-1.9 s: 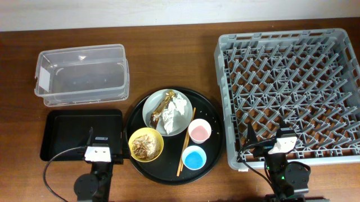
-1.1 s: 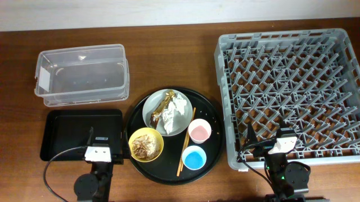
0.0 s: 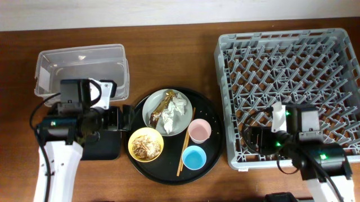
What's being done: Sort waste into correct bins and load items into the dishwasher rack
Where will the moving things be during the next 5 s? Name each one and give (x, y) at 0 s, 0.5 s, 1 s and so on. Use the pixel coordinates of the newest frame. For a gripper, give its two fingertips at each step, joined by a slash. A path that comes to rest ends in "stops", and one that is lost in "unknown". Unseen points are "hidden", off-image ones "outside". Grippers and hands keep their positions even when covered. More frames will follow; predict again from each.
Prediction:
gold wrapper: (161, 107) (161, 107) (161, 107) (128, 88) (101, 72) hidden (106, 82) stops
long crumpled white napkin: (168, 118) (168, 118) (168, 118) (168, 118) (168, 118) (168, 118) (168, 118) (168, 118) (169, 118) (162, 116) (120, 94)
robot's left gripper: (104, 113)/(133, 114) (137, 84)/(162, 96) (153, 102)/(162, 107) (150, 92)/(150, 92) (91, 68)/(97, 65) (95, 83)/(96, 83) (99, 76)/(109, 73) (158, 107)/(170, 110) (158, 116)/(166, 118) (162, 116)/(162, 116) (98, 71)/(99, 71)

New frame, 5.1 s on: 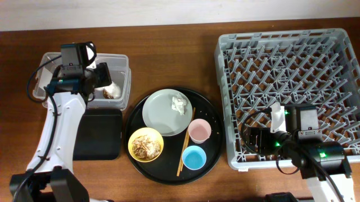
small crumpled white napkin: (179, 104) (179, 104) (177, 107) (96, 88) (83, 96) stops
yellow bowl: (146, 145) (146, 145) (146, 145) (146, 145) (146, 145) (139, 138) (133, 132) (120, 126) (101, 122) (93, 118) (90, 111)
pile of food scraps: (146, 146) (146, 146) (146, 146) (146, 146) (146, 146) hidden hidden hidden (100, 131) (93, 136) (92, 135)
robot's left gripper: (89, 73)/(104, 71) (156, 88)/(172, 91) (175, 102)/(175, 102) (82, 70)/(93, 68) (142, 110)/(158, 111) (155, 143)/(162, 143) (160, 144)/(160, 144) (134, 120)/(134, 120) (104, 109)/(104, 109) (85, 109)/(85, 109) (84, 105)/(84, 105)

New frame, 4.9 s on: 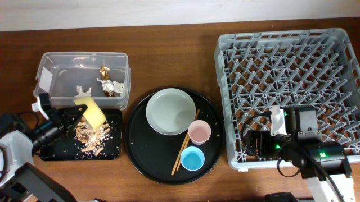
yellow bowl: (91, 112) (88, 105) (88, 105) (136, 105) (147, 107) (158, 108) (169, 109) stops
blue cup: (192, 159) (192, 159) (192, 159) (192, 159) (190, 161) (187, 163) (184, 165) (196, 138) (208, 111) (207, 106) (217, 102)
robot's left gripper: (85, 106)/(85, 106) (82, 103)/(82, 103) (82, 103)/(82, 103) (137, 103)/(137, 103) (175, 112)/(176, 113) (172, 137)/(184, 145) (178, 158)/(178, 158) (179, 98)/(179, 98) (198, 109)/(198, 109) (199, 107)/(199, 107) (185, 103)/(190, 103)
robot's right gripper: (244, 140)/(272, 141) (244, 140)/(272, 141) (244, 140)/(272, 141) (245, 139)/(274, 140) (245, 139)/(274, 140) (245, 141)/(274, 141) (246, 142)/(274, 143) (218, 130)/(236, 126) (210, 118)/(211, 109) (211, 117)/(211, 110) (214, 116)/(221, 111)

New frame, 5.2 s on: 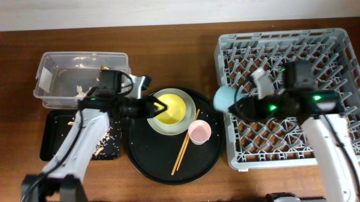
blue cup: (228, 99) (269, 108) (273, 118) (272, 118) (272, 118) (272, 118) (272, 118) (272, 118) (272, 118) (275, 117) (277, 117)
pink cup: (200, 132) (200, 132) (200, 132) (199, 132) (193, 126) (188, 97) (196, 104) (203, 105) (218, 106) (235, 105) (253, 105)
robot's left gripper: (158, 108)/(167, 107) (127, 108)/(138, 107) (126, 109)/(139, 108) (174, 108)/(187, 114) (182, 122)/(182, 122) (178, 96)/(178, 96) (189, 104)/(189, 104) (187, 103)/(190, 103) (129, 106)/(141, 105) (128, 107)/(141, 106) (98, 123)/(117, 118)
robot's right gripper: (232, 110)/(243, 107) (277, 111)/(293, 115) (268, 115)/(296, 121) (270, 108)/(300, 115) (269, 109)/(299, 115) (204, 119)/(207, 106) (200, 117)/(201, 103) (200, 115)/(202, 106) (255, 94)/(271, 94) (251, 98)/(278, 101) (184, 101)/(204, 94)

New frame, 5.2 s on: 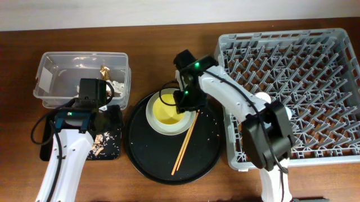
yellow bowl: (169, 109) (177, 102) (286, 25) (271, 49) (260, 67) stops
wooden chopstick: (188, 140) (188, 140) (188, 140) (188, 140) (188, 140) (188, 139) (190, 139) (190, 139) (194, 138) (198, 137) (231, 113)
grey plate: (171, 112) (171, 112) (171, 112) (171, 112) (171, 112) (170, 112) (168, 113) (167, 113) (164, 115) stops
robot's right gripper: (178, 112)/(188, 110) (193, 102)/(193, 102) (297, 37)/(297, 37) (295, 57)/(295, 57) (253, 73)/(281, 74) (187, 126)/(204, 125) (192, 130)/(198, 130) (189, 152)/(197, 151) (189, 151)/(197, 151) (197, 150)/(201, 150) (234, 120)/(234, 120)

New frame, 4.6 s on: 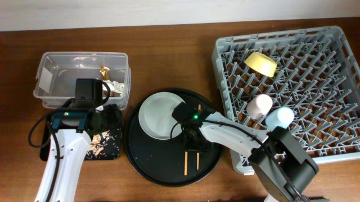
wooden chopstick: (199, 137) (239, 107) (239, 113) (239, 117) stops
wooden chopstick: (187, 143) (187, 143) (187, 143) (188, 142) (243, 107) (240, 117) stops
grey plate: (164, 116) (163, 116) (163, 116) (163, 116) (162, 117) (162, 117) (162, 117) (221, 76) (241, 72) (239, 77) (239, 77)
robot's left gripper: (93, 125)/(115, 117) (93, 125)/(115, 117) (93, 125)/(115, 117) (93, 125)/(115, 117) (93, 125)/(115, 117) (93, 125)/(115, 117) (93, 125)/(115, 117) (93, 125)/(115, 117) (93, 125)/(115, 116) (103, 126)/(131, 121) (107, 140)/(138, 142)
robot's right gripper: (198, 150)/(199, 150) (242, 120)/(243, 120) (211, 119)/(224, 116) (187, 148)/(193, 147) (241, 114)/(241, 114) (241, 117)/(250, 116) (180, 118)/(193, 116) (209, 103)/(209, 103) (266, 75)/(266, 75) (246, 101)/(276, 101) (252, 138)/(283, 134)

